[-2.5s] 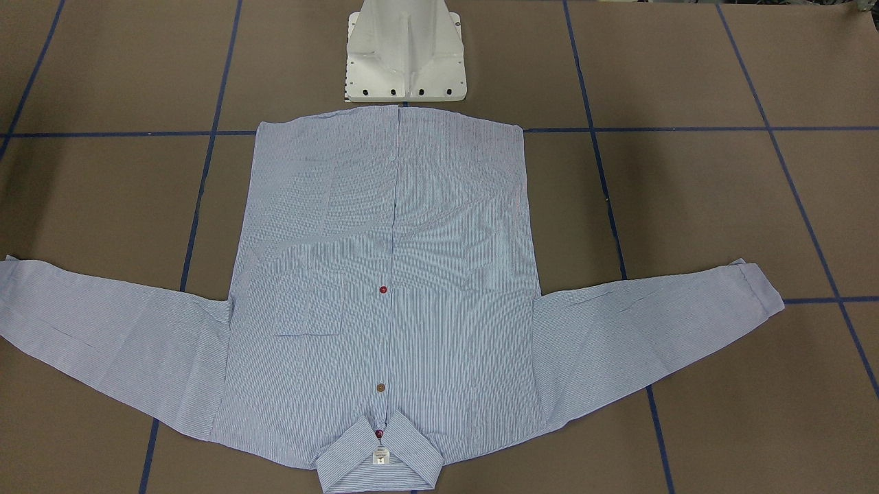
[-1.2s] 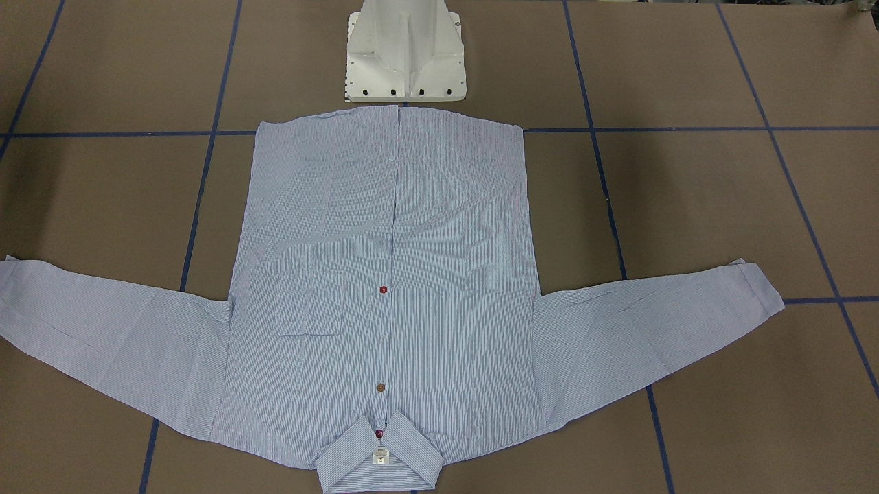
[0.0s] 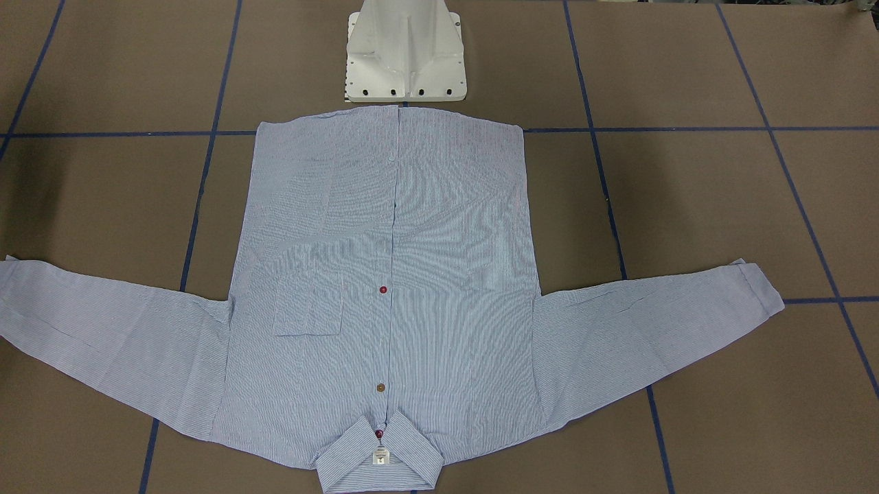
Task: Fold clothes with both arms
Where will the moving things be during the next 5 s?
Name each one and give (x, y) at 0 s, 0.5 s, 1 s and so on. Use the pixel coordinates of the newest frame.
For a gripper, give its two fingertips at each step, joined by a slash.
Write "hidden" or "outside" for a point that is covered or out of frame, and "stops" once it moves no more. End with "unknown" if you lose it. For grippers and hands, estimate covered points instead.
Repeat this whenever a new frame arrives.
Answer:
robot's right gripper: outside outside outside (6, 269)/outside (8, 269)/outside (8, 272)/outside (15, 270)/outside (15, 267)/outside (11, 266)/outside (0, 267)/(0, 267) outside

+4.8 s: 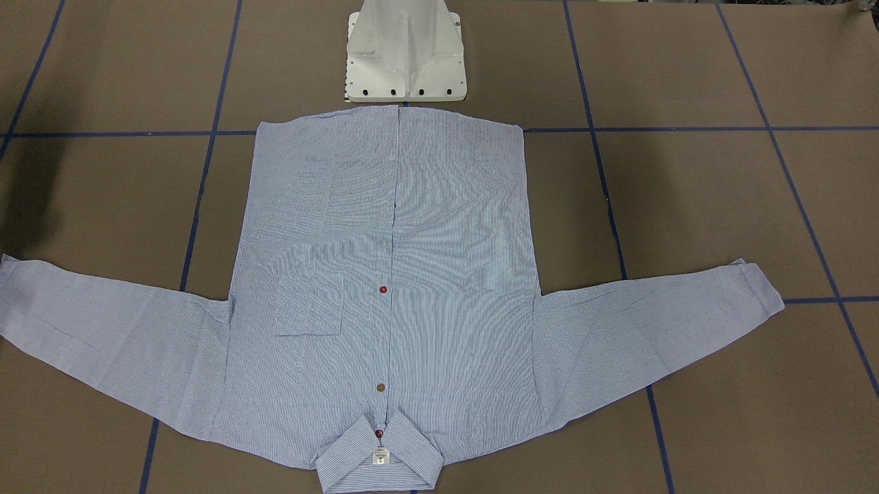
light blue striped shirt: (385, 302) (385, 302) (390, 302) (400, 302) (413, 302) (419, 302) (423, 301) (426, 301) stops
robot's right gripper: outside outside (65, 250)/(65, 250) (204, 252)/(204, 252) (305, 277)/(305, 277) (369, 300)/(369, 300) (395, 302)/(395, 302) (428, 299)/(428, 299) (460, 279)/(460, 279) (458, 285)/(458, 285) (469, 296)/(469, 296)

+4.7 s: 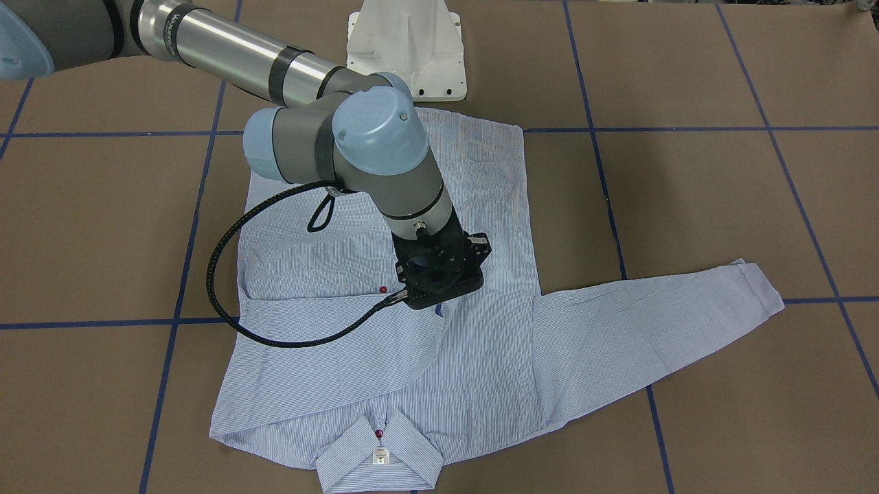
robot's left gripper: outside outside outside outside/(878, 212) (860, 240)/(810, 233) (797, 247)/(754, 250) (791, 267)/(754, 275) (786, 281)/(759, 287) stops
robot's right gripper: (457, 289)/(457, 289) (480, 301)/(480, 301) (513, 293)/(494, 300) (524, 263)/(470, 277) (418, 252)/(359, 259) (327, 214)/(263, 218) (308, 202)/(243, 206) (309, 202)/(244, 206) (310, 205)/(245, 209) (316, 211)/(252, 216) (317, 210)/(253, 216)

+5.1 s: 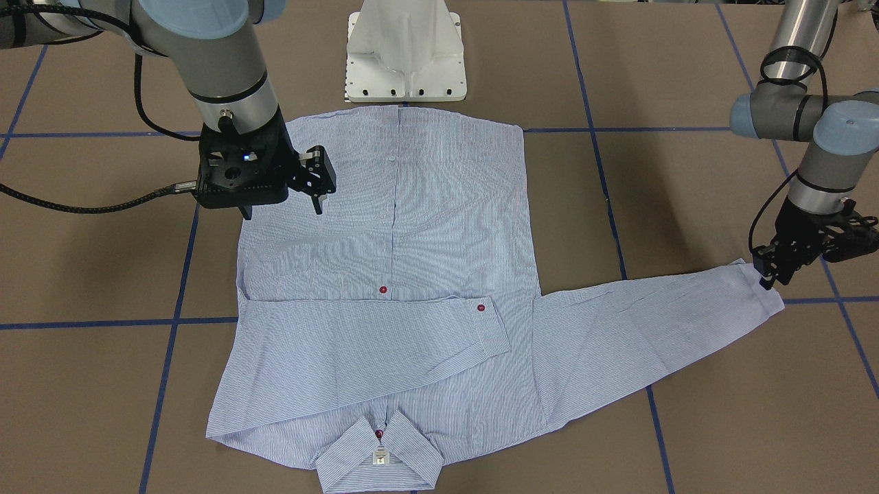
light blue striped shirt: (430, 301) (430, 301) (430, 301) (430, 301) (430, 301) (426, 300) (419, 300) (412, 299) (401, 297) (391, 296) (386, 295)
robot's left gripper: (781, 284)/(765, 289) (779, 284)/(763, 289) (775, 284)/(760, 288) (773, 284)/(761, 287) (766, 285)/(765, 285) (759, 281)/(759, 281) (720, 272)/(720, 273) (613, 271)/(613, 271) (486, 281)/(486, 281) (389, 293)/(388, 293) (349, 294)/(348, 295)
robot's right gripper: (317, 210)/(253, 216) (316, 211)/(252, 216) (316, 211)/(252, 216) (315, 210)/(250, 215) (313, 210)/(249, 215) (308, 208)/(244, 213) (290, 199)/(226, 204) (252, 185)/(189, 189) (190, 177)/(125, 182) (144, 174)/(77, 180) (136, 176)/(69, 181)

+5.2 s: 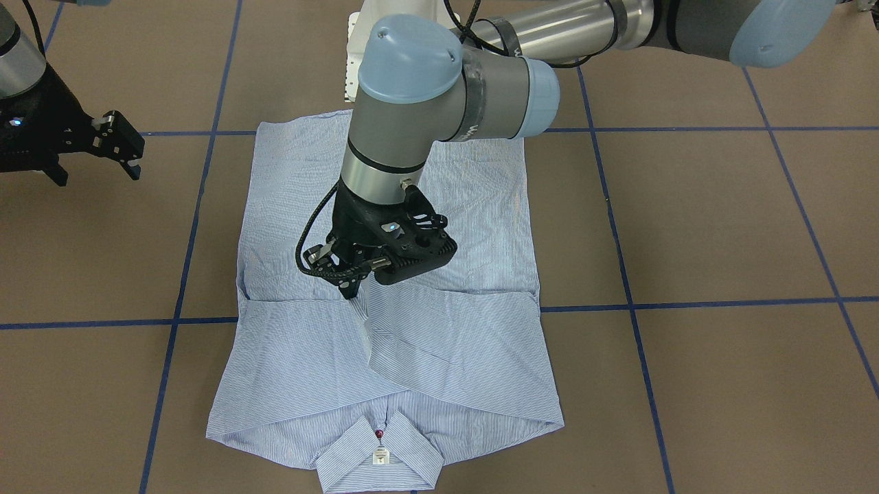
robot's left gripper: (339, 286)/(339, 286) (328, 267)/(328, 267) (326, 256)/(326, 256) (322, 252)/(321, 252) (317, 256)/(315, 256) (376, 229)/(335, 227) (453, 199)/(405, 192) (475, 180)/(425, 171) stops
robot's right gripper: (136, 176)/(68, 182) (135, 180)/(68, 185) (134, 184)/(67, 189) (136, 185)/(69, 190) (137, 185)/(70, 190) (147, 183)/(81, 190) (197, 174)/(143, 183) (225, 166)/(179, 174) (257, 153)/(213, 157) (277, 143)/(235, 145) (279, 143)/(238, 144)

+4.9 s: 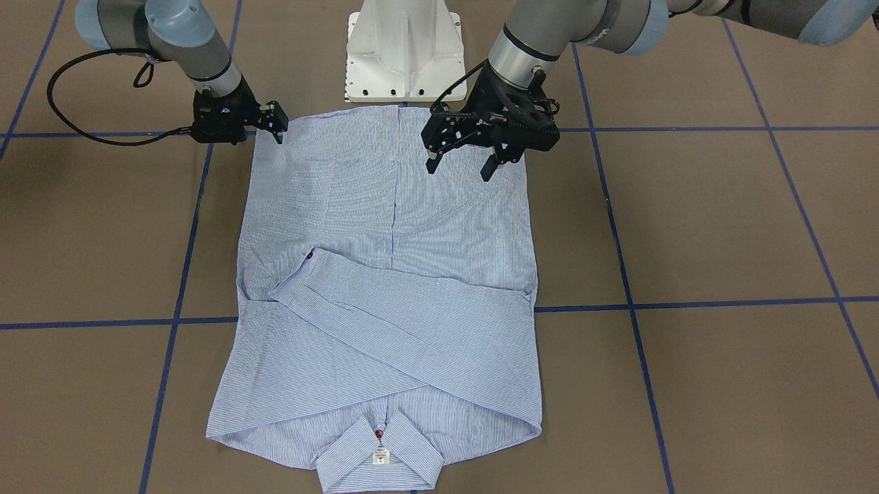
robot's left gripper: (481, 179)/(431, 171) (481, 179)/(431, 171) (481, 179)/(431, 171) (481, 179)/(431, 171) (483, 181)/(432, 173) (484, 182)/(433, 174) (505, 187)/(457, 183) (540, 184)/(495, 184) (536, 168)/(495, 169) (529, 158)/(492, 159) (527, 156)/(494, 156)
robot's right gripper: (279, 143)/(238, 143) (278, 146)/(240, 146) (273, 145)/(248, 145) (271, 145)/(249, 145) (267, 145)/(256, 145) (266, 144)/(262, 144) (267, 143)/(266, 143) stops

